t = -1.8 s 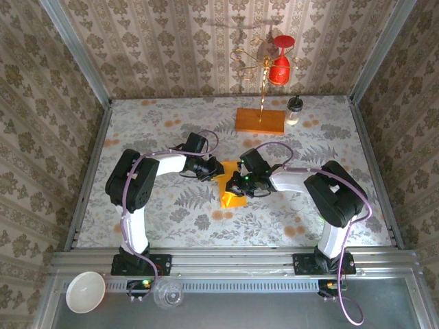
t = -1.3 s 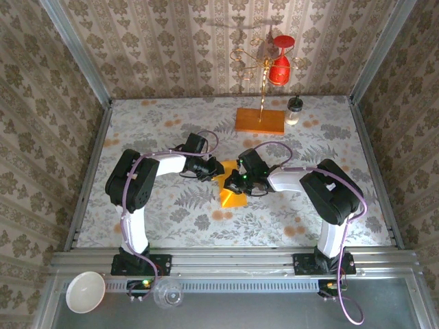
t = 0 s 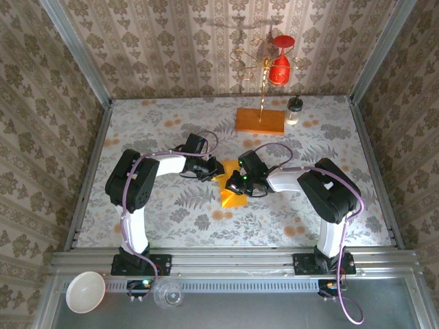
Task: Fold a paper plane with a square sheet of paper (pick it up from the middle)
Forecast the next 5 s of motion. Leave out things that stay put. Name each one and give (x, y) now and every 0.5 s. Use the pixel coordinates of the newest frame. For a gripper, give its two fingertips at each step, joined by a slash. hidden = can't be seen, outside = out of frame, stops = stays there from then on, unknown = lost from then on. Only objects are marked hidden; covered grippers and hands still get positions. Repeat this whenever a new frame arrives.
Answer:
robot's left gripper: (222, 176)/(225, 174) (222, 176)/(225, 174) (216, 169)/(219, 167) (208, 170)/(210, 168) (222, 184)/(222, 183) (222, 186)/(223, 186) (220, 187)/(220, 187) (220, 187)/(220, 186) (220, 186)/(220, 186) (231, 187)/(231, 187) (233, 192)/(233, 192)
robot's right gripper: (227, 187)/(227, 188) (227, 188)/(228, 188) (223, 185)/(228, 188) (223, 186)/(228, 188) (227, 188)/(228, 189) (227, 188)/(228, 189) (227, 188)/(228, 188) (236, 185)/(236, 185) stops

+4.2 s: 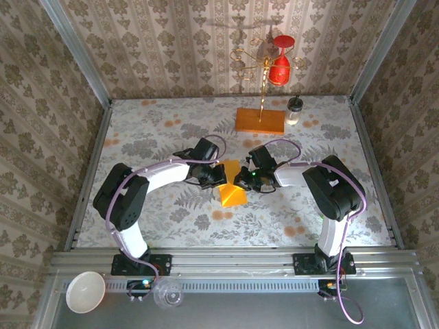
robot's left gripper: (225, 183)/(225, 183) (232, 191)/(233, 190) (233, 192)/(234, 192) (233, 194)/(233, 194) (231, 196)/(231, 196) (222, 209)/(222, 209) (223, 196)/(224, 196) (224, 193)/(225, 192) (223, 192)/(224, 192) (223, 192)/(223, 191) (223, 199)/(223, 199)

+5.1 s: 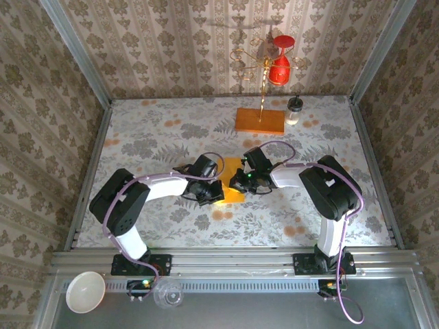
orange paper sheet: (231, 180) (232, 180) (232, 179) (232, 179) (232, 179) (233, 179) (233, 179) (233, 178) (228, 171) (224, 162) (224, 160)
robot's left gripper: (222, 199)/(222, 199) (222, 199)/(222, 199) (222, 196)/(223, 196) (220, 182)/(224, 180) (221, 180)/(225, 177) (221, 180)/(225, 177) (221, 180)/(225, 177) (219, 180)/(224, 176) (205, 176)/(216, 164) (217, 168)/(222, 158) (219, 164)/(221, 161)
robot's right gripper: (231, 187)/(232, 187) (232, 186)/(233, 186) (245, 175)/(247, 177) (249, 177)/(255, 182) (238, 183)/(243, 188) (237, 183)/(240, 186) (234, 180)/(236, 182) (235, 181)/(235, 181) (231, 164)/(231, 165) (226, 157)/(226, 158) (229, 157)/(230, 158)

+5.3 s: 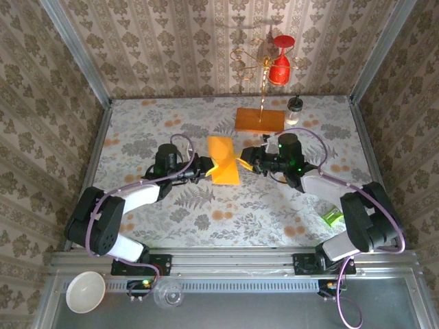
orange paper sheet: (224, 160) (209, 157) (200, 167) (207, 178) (207, 178) (208, 178) (222, 182) (227, 183) stops
robot's left gripper: (218, 165)/(218, 164) (203, 161)/(204, 161) (198, 170)/(199, 170) (212, 184)/(222, 183) (172, 180)/(187, 169) (162, 189)/(180, 174) (174, 187)/(192, 174) (200, 196)/(214, 187) (211, 200)/(219, 195) (213, 199)/(219, 195) (215, 198)/(221, 195)
robot's right gripper: (237, 155)/(240, 159) (261, 159)/(267, 163) (270, 162)/(277, 166) (273, 165)/(280, 169) (221, 177)/(228, 179) (206, 185)/(213, 185) (223, 191)/(230, 190) (232, 182)/(238, 183) (235, 185)/(240, 186) stops

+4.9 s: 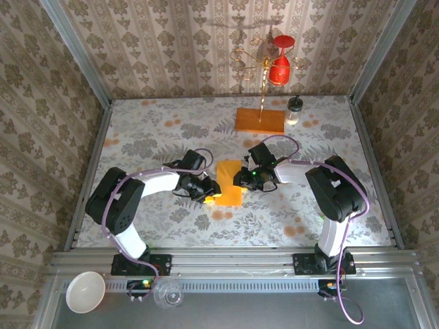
robot's left gripper: (214, 199)/(220, 195) (218, 193)/(224, 189) (219, 188)/(222, 185) (221, 187)/(221, 186) (221, 185)/(222, 185) (222, 183)/(222, 183) (222, 183)/(222, 182) (221, 183)/(222, 182) (205, 174)/(210, 169) (222, 174)/(226, 172) (223, 177)/(225, 175)
robot's right gripper: (236, 183)/(241, 185) (236, 184)/(241, 185) (235, 183)/(241, 185) (234, 181)/(243, 184) (229, 186)/(242, 180) (224, 203)/(235, 193) (223, 193)/(230, 186) (227, 189)/(229, 188) (229, 196)/(229, 196) (224, 198)/(224, 198) (227, 196)/(227, 196)

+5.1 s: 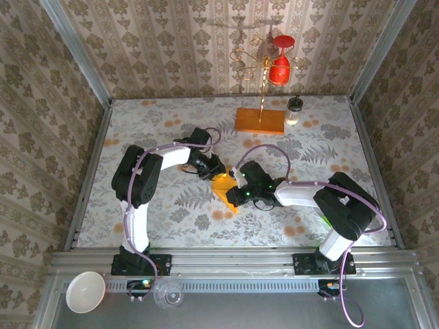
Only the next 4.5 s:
robot's left gripper: (223, 177)/(225, 175) (223, 177)/(225, 176) (223, 177)/(225, 176) (223, 177)/(225, 176) (223, 177)/(225, 176) (222, 177)/(224, 176) (216, 183)/(219, 181) (221, 190)/(222, 189) (219, 191)/(220, 191) (217, 194)/(218, 193)

